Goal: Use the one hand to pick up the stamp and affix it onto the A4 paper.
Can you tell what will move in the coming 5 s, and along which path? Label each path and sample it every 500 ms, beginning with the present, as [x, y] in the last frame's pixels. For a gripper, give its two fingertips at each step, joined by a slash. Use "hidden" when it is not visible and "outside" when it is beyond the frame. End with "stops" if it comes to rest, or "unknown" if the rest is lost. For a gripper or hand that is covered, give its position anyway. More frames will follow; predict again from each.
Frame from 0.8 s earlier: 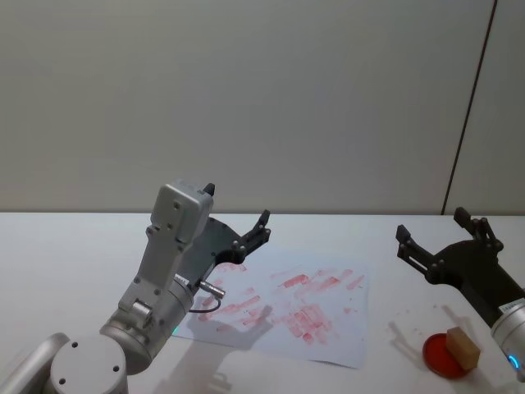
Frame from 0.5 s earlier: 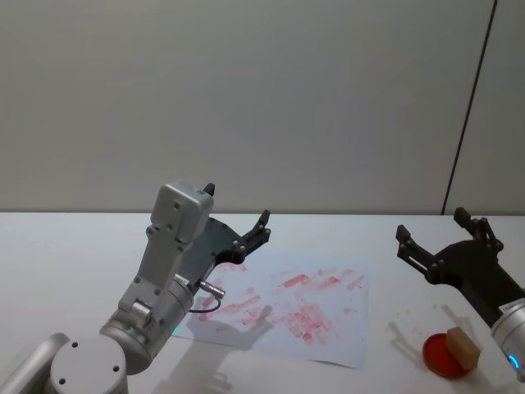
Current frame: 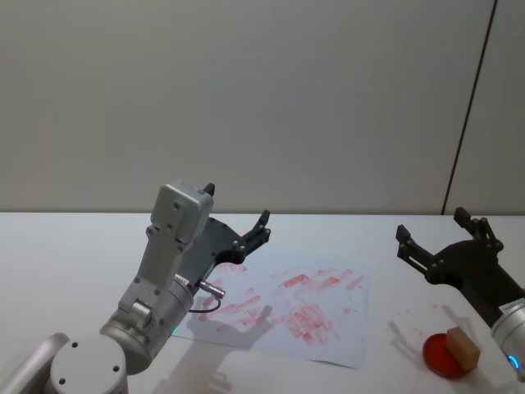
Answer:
wooden block stamp: [463, 349] [463, 349] [463, 349] [463, 349] [463, 349] [463, 349] [463, 349] [463, 350] [459, 349] [445, 330] [411, 304]
robot's right gripper: [403, 231]/[457, 214] [403, 231]/[457, 214] [412, 239]/[466, 220] [441, 292]/[494, 271] [452, 330]/[503, 307] [445, 355]/[493, 330] [436, 361]/[483, 336] [438, 358]/[472, 339] [449, 353]/[461, 346] [442, 337]/[453, 331] [388, 279]/[399, 273]

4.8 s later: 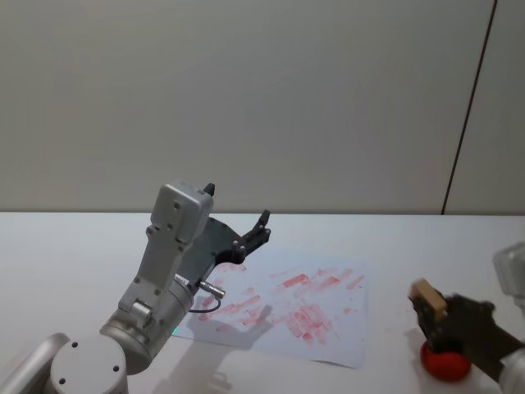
wooden block stamp: [427, 301] [385, 308] [344, 314] [310, 318] [311, 309] [312, 301] [341, 249] [409, 281] [445, 308] [451, 331] [449, 346]
robot's right gripper: [418, 300]/[429, 294] [350, 273]/[360, 267] [314, 295]/[323, 288] [304, 324]/[313, 317] [308, 332]/[318, 325] [305, 301]/[315, 295] [336, 250]/[346, 245] [403, 284]/[414, 278] [439, 309]/[450, 303] [445, 336]/[456, 330] [434, 346]/[457, 333]

